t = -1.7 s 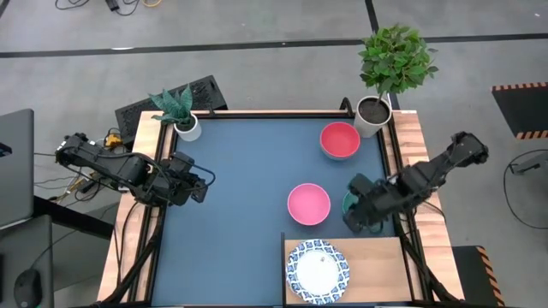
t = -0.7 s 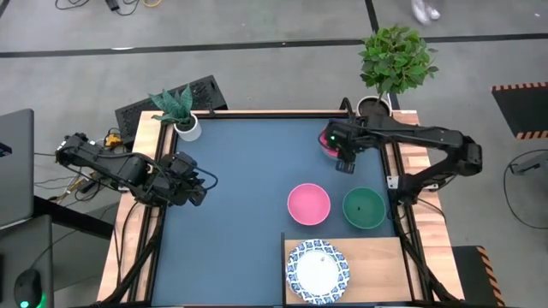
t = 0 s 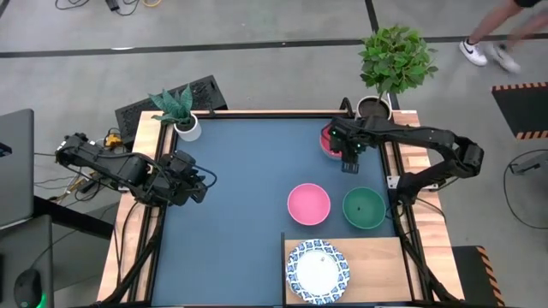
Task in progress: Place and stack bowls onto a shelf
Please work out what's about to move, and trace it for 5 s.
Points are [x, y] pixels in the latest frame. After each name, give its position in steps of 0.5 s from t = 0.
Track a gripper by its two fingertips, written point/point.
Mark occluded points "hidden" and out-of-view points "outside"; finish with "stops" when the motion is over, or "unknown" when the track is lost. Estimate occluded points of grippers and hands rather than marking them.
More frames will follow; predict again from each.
red bowl: [340, 140] [339, 140] [339, 139] [340, 138] [341, 137] [340, 134] [338, 131] [338, 141] [358, 186] [381, 234] [377, 255]
blue bowl: [339, 144] [339, 144] [339, 144] [340, 146] [341, 147] [340, 148] [338, 148] [337, 156] stops
robot's right gripper: [344, 157]/[345, 148] [343, 157]/[344, 150] [343, 157]/[343, 154] [343, 157]/[343, 155] [342, 160]/[342, 154] [341, 159]/[341, 158] [338, 156]/[338, 156] [336, 154]/[336, 153] [356, 209]/[357, 208] [372, 264]/[373, 263] [371, 283]/[372, 282]

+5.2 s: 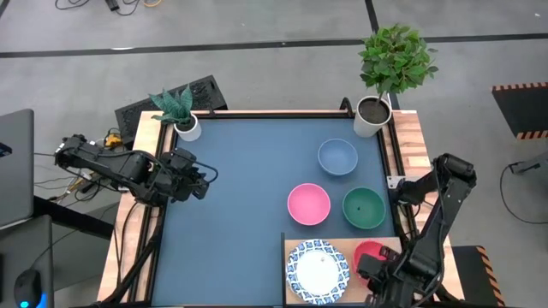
robot's right gripper: [370, 289]/[371, 286] [373, 300]/[377, 286] [367, 263]/[370, 251] [341, 185]/[347, 175] [326, 189]/[332, 179] [326, 194]/[332, 185] [323, 197]/[329, 189] [321, 197]/[327, 189] [320, 196]/[323, 191] [322, 190]/[322, 190] [321, 180]/[321, 179]

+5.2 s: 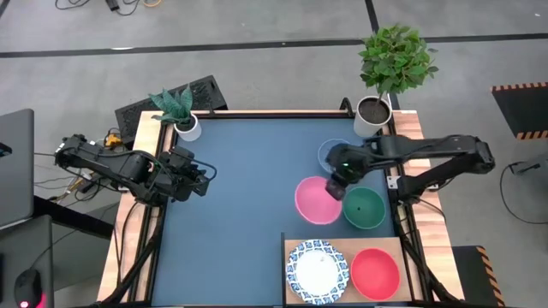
pink bowl: [319, 200] [359, 234] [377, 259] [383, 271] [380, 272] stops
robot's right gripper: [327, 184]/[327, 183] [370, 216]/[370, 215] [396, 244]/[396, 244] [399, 253]/[400, 252] [395, 255]/[398, 252] [390, 249]/[396, 243] [357, 195]/[364, 189] [325, 168]/[329, 160] [325, 172]/[329, 165] [326, 168]/[326, 167] [322, 162]/[323, 162]

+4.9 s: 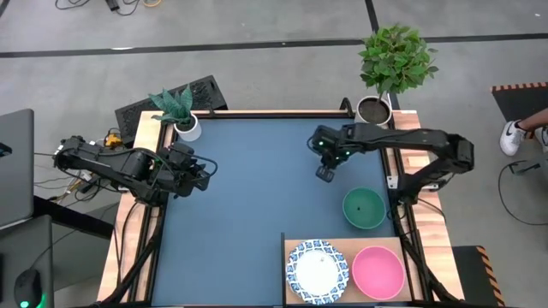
blue bowl: [338, 145] [355, 181] [371, 228] [380, 253] [384, 264] [382, 268] [379, 272] stops
robot's right gripper: [322, 163]/[322, 163] [350, 195]/[350, 195] [375, 246]/[375, 246] [386, 279]/[386, 278] [386, 288]/[386, 287] [383, 291]/[383, 288] [384, 293]/[383, 284] [378, 299]/[378, 293] [375, 300]/[375, 300] [373, 297]/[373, 297] [369, 282]/[369, 282]

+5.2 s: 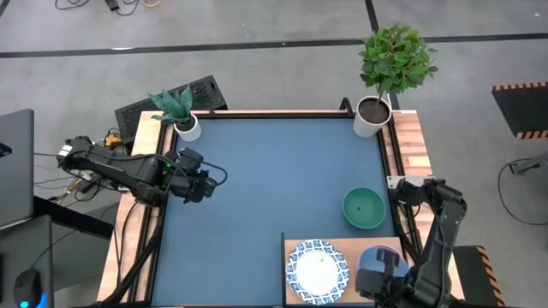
robot's right gripper: [368, 283]/[368, 283] [375, 286]/[375, 286] [383, 295]/[383, 295] [389, 298]/[389, 298] [387, 299]/[387, 298] [336, 239]/[337, 237] [358, 217]/[363, 211] [346, 222]/[352, 215] [349, 219]/[354, 214] [345, 219]/[352, 213] [344, 221]/[350, 214]

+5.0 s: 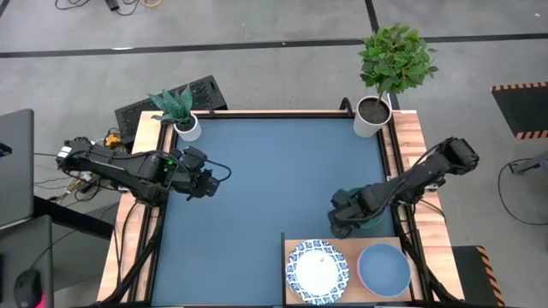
green bowl: [364, 208] [363, 201] [363, 192] [389, 235] [393, 252] [388, 258] [384, 265] stops
robot's left gripper: [205, 165]/[212, 170] [205, 163]/[212, 168] [205, 163]/[212, 168] [205, 161]/[212, 166] [204, 157]/[211, 162] [204, 157]/[211, 161] [204, 155]/[211, 160] stops
robot's right gripper: [344, 221]/[350, 214] [345, 207]/[346, 207] [364, 214]/[364, 214] [404, 263]/[404, 262] [399, 286]/[398, 286] [395, 287]/[395, 286] [394, 292]/[393, 280] [390, 287]/[390, 287] [379, 294]/[379, 294] [377, 286]/[377, 286] [370, 289]/[370, 289]

